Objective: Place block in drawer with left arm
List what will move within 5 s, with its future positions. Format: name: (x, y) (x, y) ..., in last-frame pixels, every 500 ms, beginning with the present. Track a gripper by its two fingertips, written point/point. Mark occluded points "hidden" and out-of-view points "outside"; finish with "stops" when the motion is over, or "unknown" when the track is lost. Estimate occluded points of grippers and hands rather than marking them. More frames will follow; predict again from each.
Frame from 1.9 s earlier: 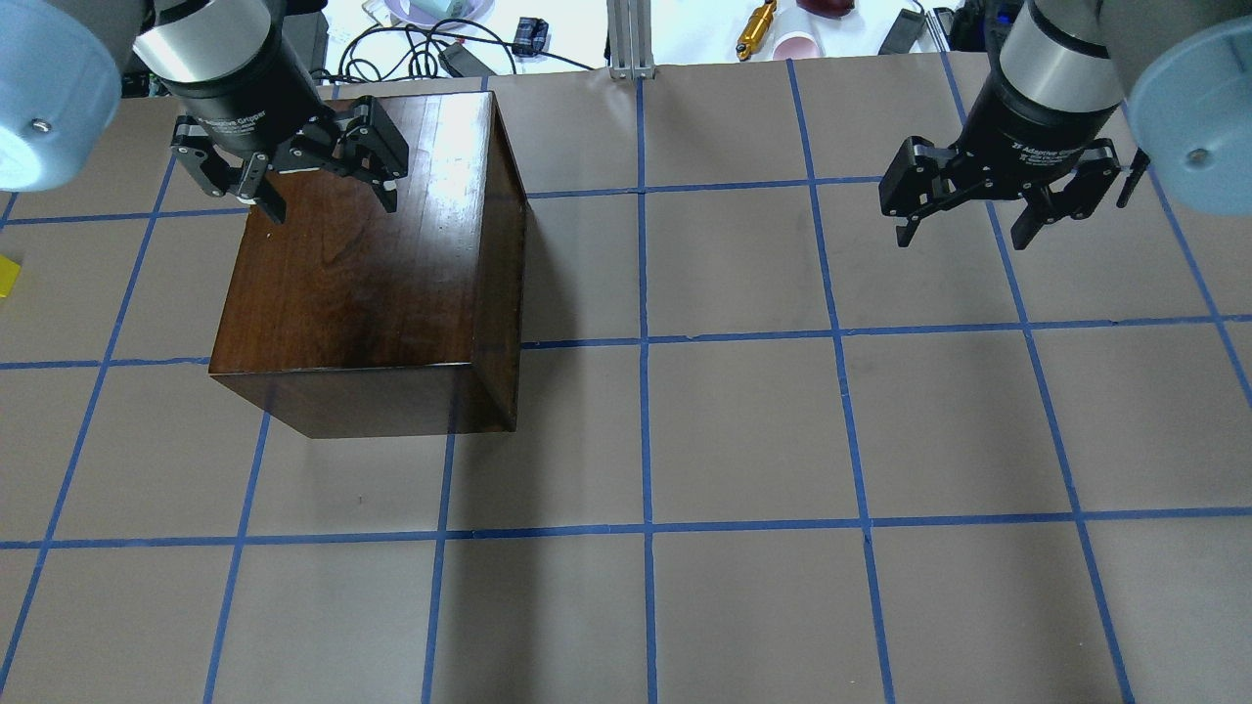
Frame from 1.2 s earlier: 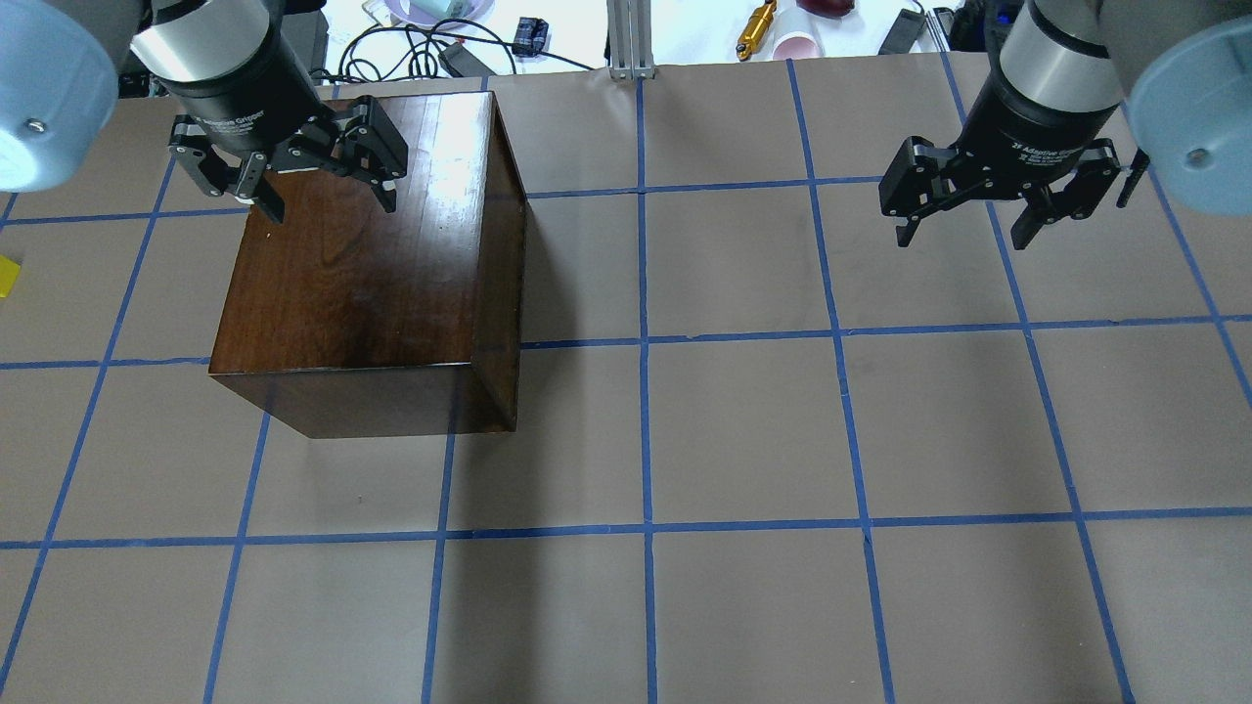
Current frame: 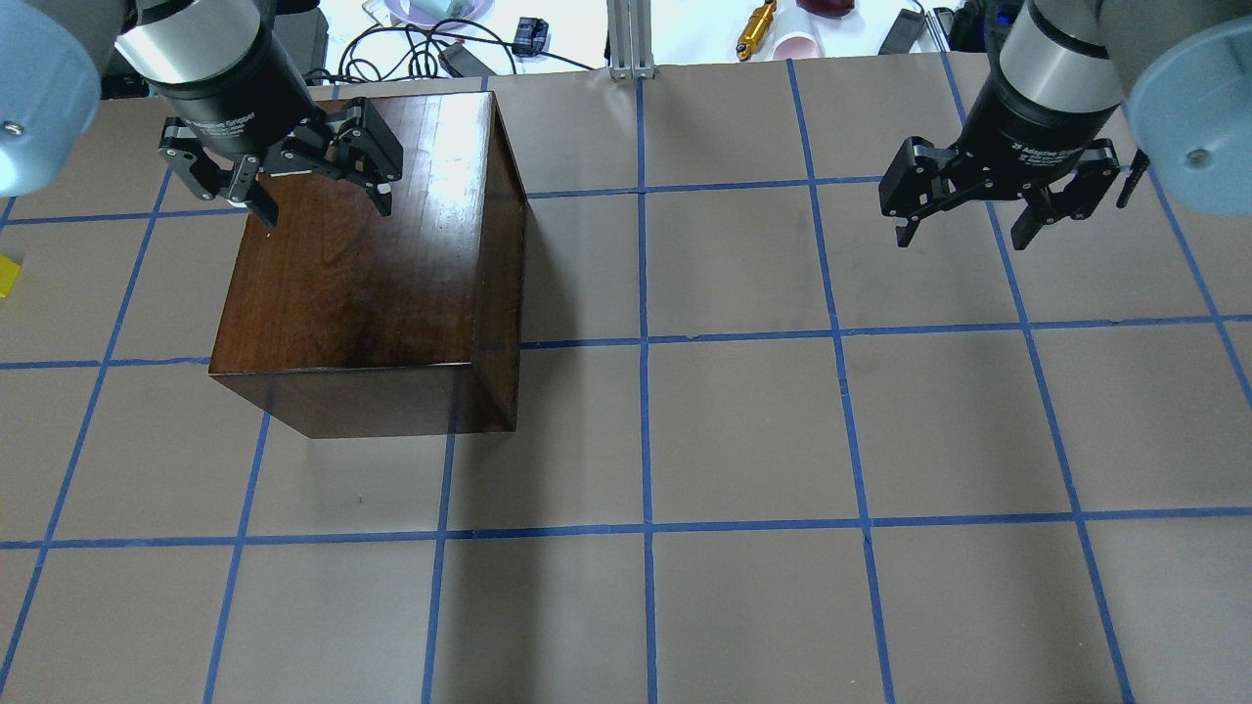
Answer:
left gripper: (270, 223)/(385, 215) (217, 215)/(326, 208) (164, 206)/(267, 201) (112, 198)/(208, 194) (110, 220)/(187, 212) (134, 243)/(197, 225) (177, 259)/(230, 236) (194, 271)/(239, 244) (209, 282)/(246, 252) stops

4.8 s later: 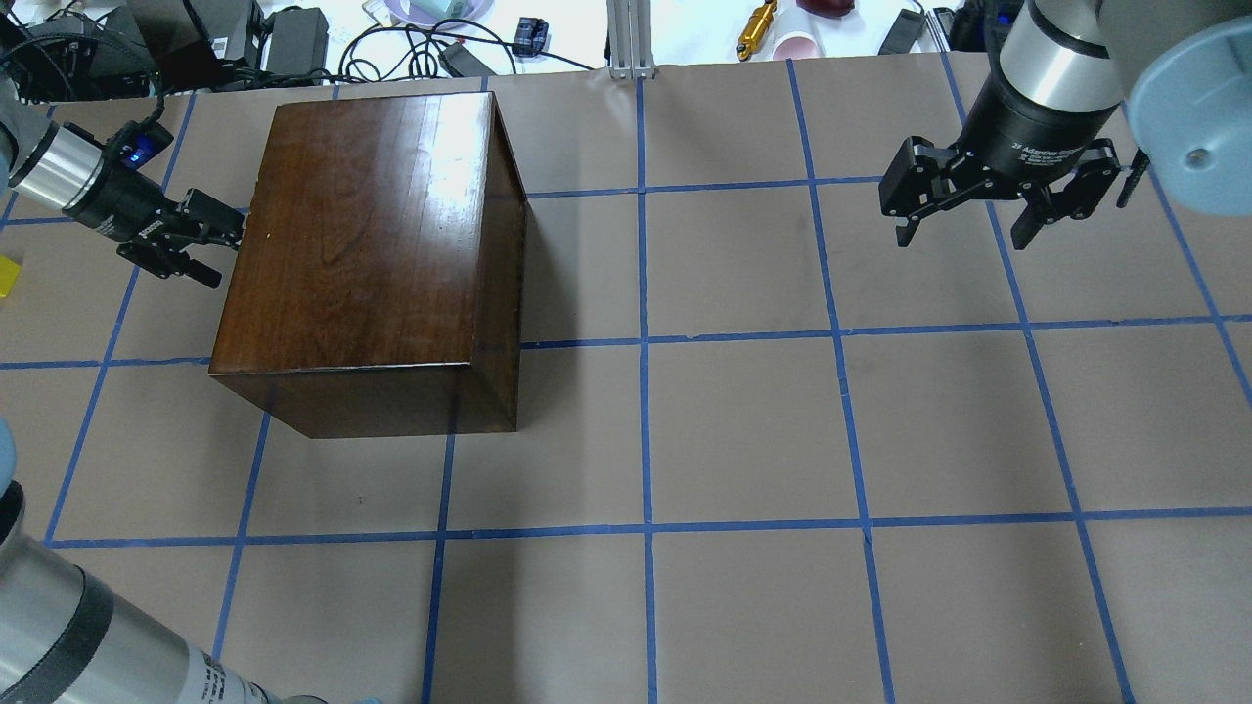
wooden drawer: hidden hidden hidden (291, 262) (273, 264) (255, 265) (239, 266) (233, 268) stops
left gripper: (217, 284)/(252, 252) (205, 283)/(239, 252) (193, 282)/(225, 252) (179, 282)/(211, 253) (158, 284)/(191, 256) (136, 286)/(172, 259) (118, 287)/(154, 263) (106, 286)/(143, 265) (72, 268)/(122, 251) (38, 250)/(100, 238) (5, 232)/(78, 223)

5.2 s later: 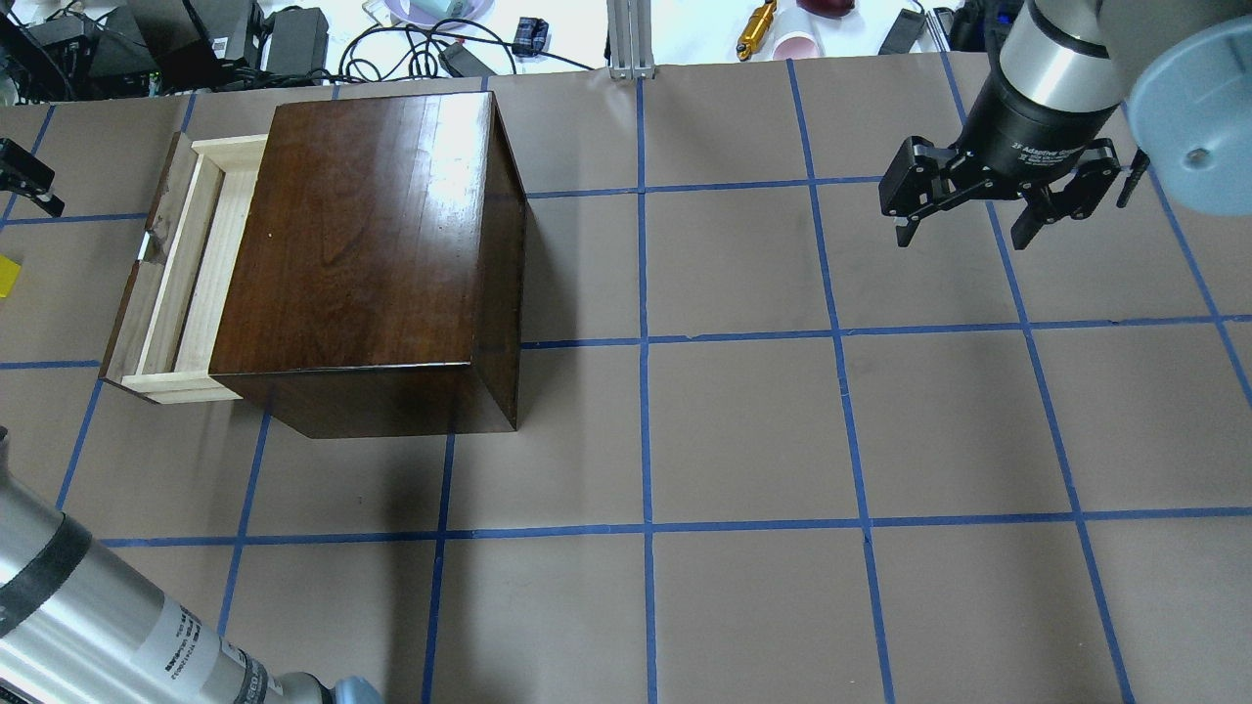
left gripper: (0, 221)/(61, 211) (0, 227)/(25, 213) outside outside outside (0, 278)/(10, 262) (0, 283)/(13, 268) (0, 282)/(11, 268) (0, 282)/(10, 268) outside outside

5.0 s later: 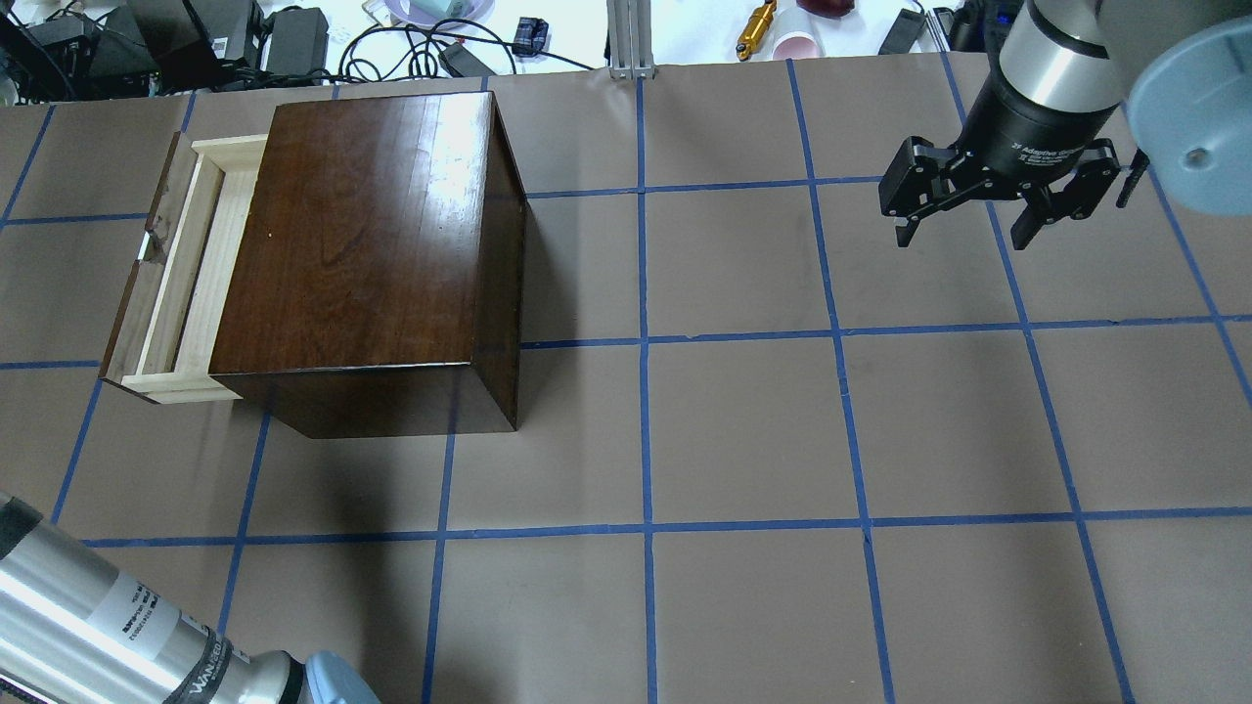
yellow block: hidden hidden hidden (0, 237) (107, 217) (159, 235) (181, 249) (199, 260) (207, 266) stops
left gripper: outside outside outside outside (64, 196)/(140, 206) (118, 216)/(190, 223) (145, 231)/(214, 237) (165, 244)/(231, 246) (173, 253)/(236, 245) (170, 254)/(236, 240) (149, 243)/(227, 230)

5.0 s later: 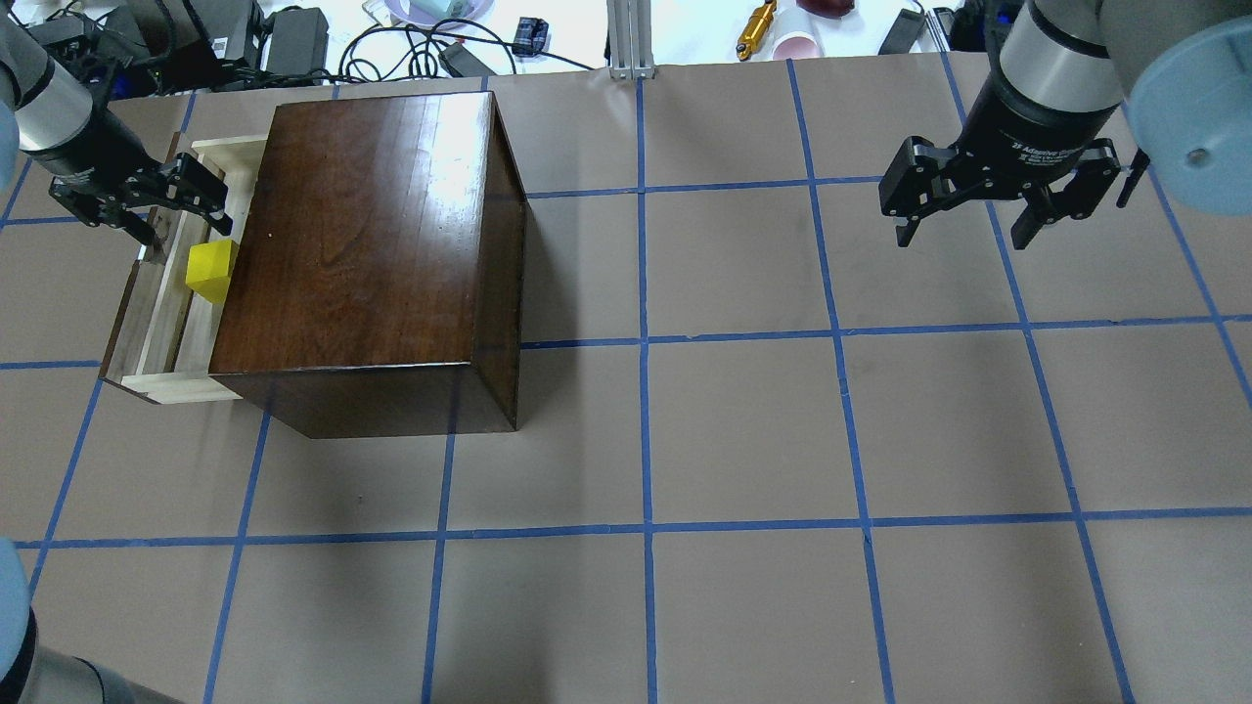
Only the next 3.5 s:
left gripper: (153, 244)/(229, 231) (97, 225)/(191, 213) (59, 227)/(164, 216) (38, 236)/(151, 225) (145, 230)/(253, 223) (249, 225)/(358, 225) (259, 219)/(367, 223) (256, 217)/(366, 221)

